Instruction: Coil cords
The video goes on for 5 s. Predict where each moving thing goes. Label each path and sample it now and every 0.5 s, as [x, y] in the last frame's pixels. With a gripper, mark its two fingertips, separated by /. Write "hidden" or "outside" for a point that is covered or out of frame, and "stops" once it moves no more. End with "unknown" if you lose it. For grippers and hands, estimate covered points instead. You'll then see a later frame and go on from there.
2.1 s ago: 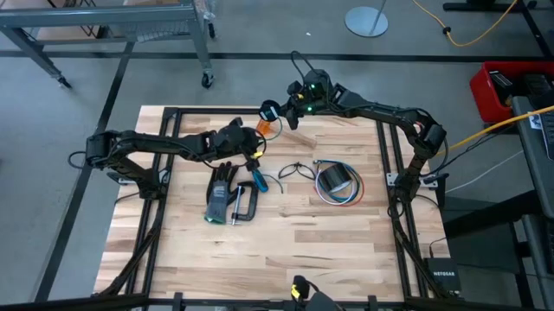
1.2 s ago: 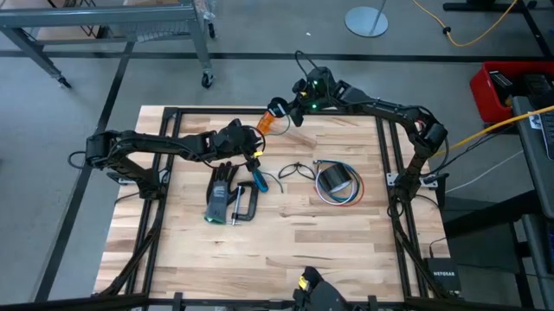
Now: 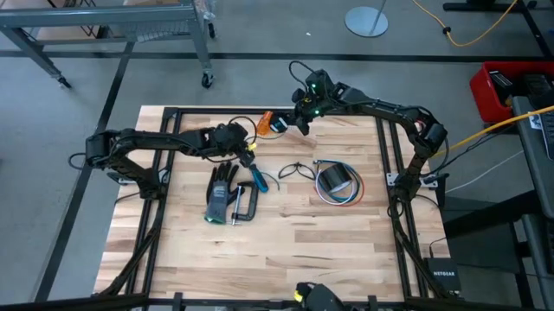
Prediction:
black spool of green wire: [279, 124] [279, 139] [283, 133] [276, 130] [267, 122] [265, 111] [260, 111] [260, 112] [264, 114] [270, 119] [276, 124]
robot's left gripper: [247, 144]/[247, 144] [243, 135]/[243, 135] [253, 133]/[253, 133] [270, 124]/[270, 124] [275, 135]/[275, 135] [272, 136]/[272, 136] [268, 132]/[268, 132] [260, 138]/[261, 140] [255, 143]/[256, 145] [252, 146]/[252, 146] [250, 143]/[250, 143]
robot's right gripper: [283, 123]/[283, 123] [283, 141]/[283, 141] [287, 137]/[287, 137] [288, 127]/[288, 127] [272, 121]/[272, 121] [271, 112]/[271, 112] [263, 108]/[263, 108] [262, 114]/[262, 113] [267, 109]/[268, 109] [272, 107]/[272, 107] [280, 122]/[280, 122]

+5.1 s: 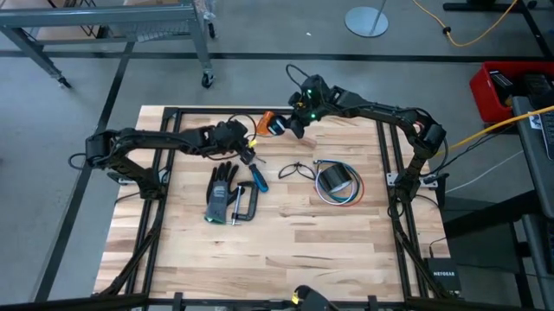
black spool of green wire: [277, 125] [274, 137] [282, 143] [277, 136] [267, 127] [264, 122] [262, 121] [260, 121] [258, 121] [258, 118] [260, 115]
robot's left gripper: [248, 141]/[248, 141] [247, 135]/[247, 135] [260, 132]/[260, 132] [272, 133]/[272, 133] [274, 136]/[274, 136] [275, 137]/[275, 137] [275, 137]/[275, 138] [274, 140]/[274, 140] [272, 144]/[273, 146] [270, 147]/[271, 149] [269, 154]/[270, 155]
robot's right gripper: [282, 125]/[282, 125] [278, 139]/[278, 139] [287, 142]/[287, 142] [283, 135]/[284, 134] [274, 126]/[274, 126] [268, 120]/[269, 120] [269, 120]/[269, 120] [266, 119]/[266, 119] stops

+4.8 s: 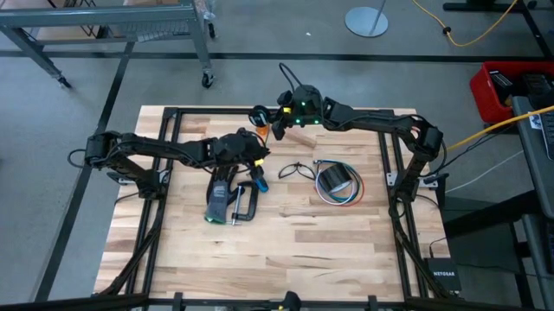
black spool of green wire: [260, 116] [261, 115] [257, 118] [266, 128] [279, 140] [278, 138] [278, 137] [278, 136] [278, 135] stops
robot's left gripper: [269, 151]/[270, 153] [268, 154]/[269, 156] [269, 150]/[270, 150] [263, 151]/[263, 151] [257, 148]/[257, 148] [261, 141]/[261, 141] [268, 141]/[268, 141] [270, 150]/[271, 151] [271, 156]/[272, 157] [271, 164]/[272, 165] [272, 160]/[272, 160]
robot's right gripper: [264, 116]/[265, 116] [265, 116]/[265, 116] [259, 119]/[259, 118] [269, 129]/[269, 128] [285, 141]/[285, 141] [283, 137]/[283, 137] [282, 134]/[282, 134] [283, 131]/[283, 131] stops

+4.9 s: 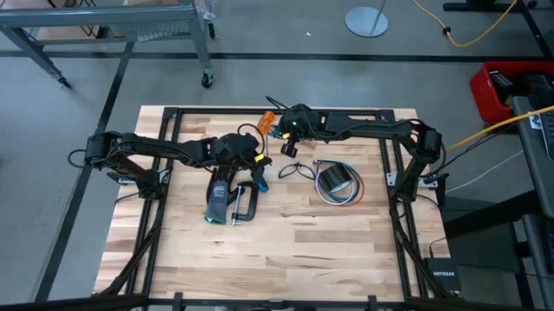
black spool of green wire: [278, 131] [274, 133] [270, 134] [267, 135] [266, 133] [266, 132] [273, 141] [277, 144] stops
robot's left gripper: [271, 162]/[271, 162] [274, 150]/[275, 150] [277, 147]/[277, 147] [277, 149]/[277, 149] [272, 153]/[272, 153] [268, 153]/[268, 153] [267, 152]/[267, 152] [269, 152]/[269, 152] [270, 149]/[270, 150] [271, 145]/[274, 149] [273, 148]/[275, 153]
robot's right gripper: [284, 130]/[284, 129] [278, 140]/[278, 139] [269, 135]/[269, 135] [268, 132]/[268, 132] [266, 130]/[266, 130] [269, 133]/[269, 133] [276, 143]/[276, 143] [282, 148]/[282, 148] stops

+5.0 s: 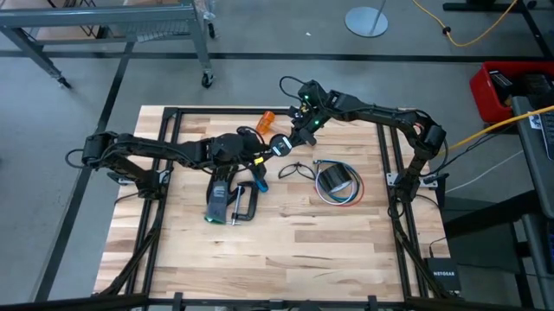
black spool of green wire: [280, 145] [280, 146] [281, 146] [281, 146] [281, 148] [281, 151] [280, 152] [277, 139] [274, 143] [271, 143] [252, 130]
robot's left gripper: [273, 148]/[275, 153] [274, 150]/[277, 155] [275, 152]/[276, 152] [275, 151]/[276, 152] [276, 148]/[277, 153] [276, 151]/[276, 152] [276, 152]/[276, 152] [272, 141]/[273, 141] [270, 143]/[270, 143] [268, 144]/[268, 144] [250, 132]/[250, 132]
robot's right gripper: [283, 149]/[283, 149] [282, 149]/[282, 148] [283, 150]/[283, 150] [283, 150]/[283, 150] [282, 150]/[282, 149] [280, 156]/[280, 156] [280, 156]/[280, 156] [280, 140]/[280, 139] [277, 142]/[276, 139] [275, 142]/[274, 136] [278, 137]/[277, 131]

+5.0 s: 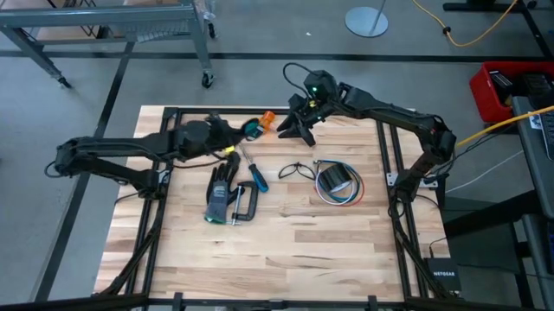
black spool of green wire: [252, 130] [238, 136] [225, 142] [211, 149] [209, 153] [206, 157] [204, 161] [197, 165] [192, 166] stops
robot's left gripper: [250, 132]/[250, 132] [208, 127]/[208, 127] [200, 147]/[200, 147] [213, 157]/[213, 157] [213, 161]/[213, 160] [210, 165]/[210, 165] [209, 173]/[210, 171] [209, 178]/[212, 175] [217, 177]/[219, 175] [223, 160]/[224, 160] [207, 154]/[207, 156]
robot's right gripper: [278, 137]/[277, 131] [295, 126]/[295, 119] [314, 127]/[313, 120] [325, 120]/[326, 112] [328, 127]/[330, 119] [325, 137]/[326, 129] [325, 138]/[326, 131] [325, 138]/[326, 131] [325, 138]/[326, 131] [332, 135]/[333, 128] [355, 140]/[356, 131]

